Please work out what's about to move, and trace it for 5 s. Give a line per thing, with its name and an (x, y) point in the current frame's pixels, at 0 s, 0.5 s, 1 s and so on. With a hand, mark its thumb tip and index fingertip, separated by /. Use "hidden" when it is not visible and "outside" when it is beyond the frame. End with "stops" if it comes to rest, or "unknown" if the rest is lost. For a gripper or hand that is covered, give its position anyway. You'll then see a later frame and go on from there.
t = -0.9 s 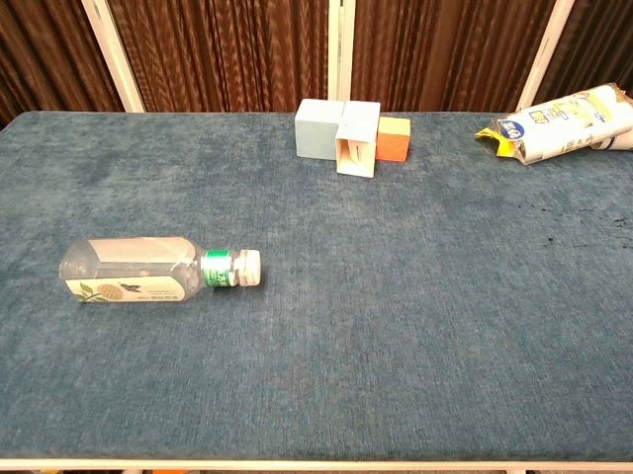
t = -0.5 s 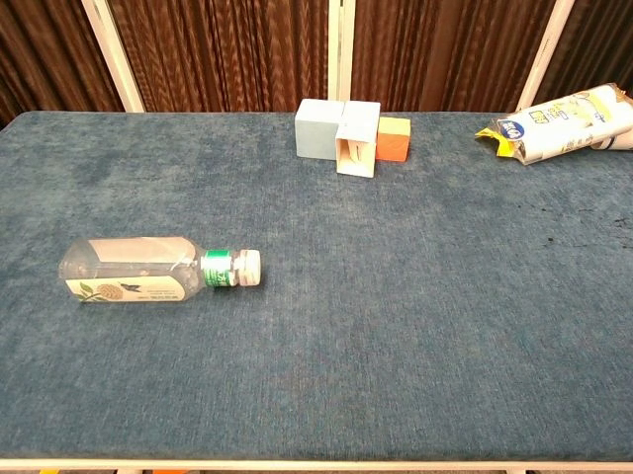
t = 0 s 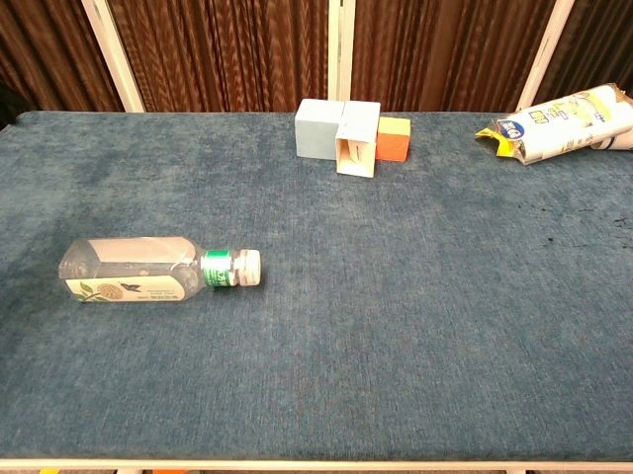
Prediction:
clear plastic bottle: (152, 270) (152, 270) (152, 270) (152, 270) (170, 250) (272, 186) (281, 160) stops
white bottle cap: (252, 268) (252, 268) (252, 268) (252, 268) (275, 229) (391, 134) (399, 92) (400, 88) (406, 92) stops
left robot hand: outside (125, 294)/(171, 216) (128, 297)/(167, 230) (136, 295)/(166, 242) (160, 269)/(177, 217) (247, 214)/(265, 146) (261, 189)/(274, 120) stops
right robot hand: outside outside outside outside outside (557, 71)/(484, 22) (479, 87)/(416, 62) (468, 96)/(408, 70) (458, 96)/(396, 69) (457, 83)/(395, 59) (457, 97)/(398, 67)

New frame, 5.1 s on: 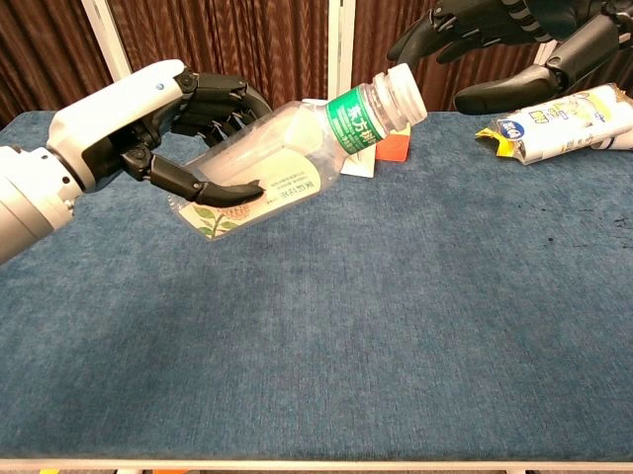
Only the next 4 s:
clear plastic bottle: (284, 160) (285, 163) (284, 157) (286, 144) (287, 139) (287, 141) (273, 147) (232, 186) (203, 223)
white bottle cap: (408, 94) (409, 97) (408, 87) (407, 61) (407, 48) (405, 48) (412, 40) (458, 62) (456, 152)
left robot hand: (263, 191)/(276, 119) (262, 194)/(277, 123) (263, 188)/(276, 118) (264, 176)/(274, 107) (265, 171)/(274, 103) (265, 173)/(274, 105) (253, 180)/(261, 112) (213, 209)/(230, 145) (178, 233)/(207, 163)
right robot hand: (457, 102)/(399, 70) (452, 97)/(389, 71) (453, 88)/(391, 63) (448, 84)/(385, 39) (434, 82)/(378, 29) (419, 76)/(373, 33) (424, 66)/(384, 32) (471, 86)/(432, 53) (468, 170)/(435, 141)

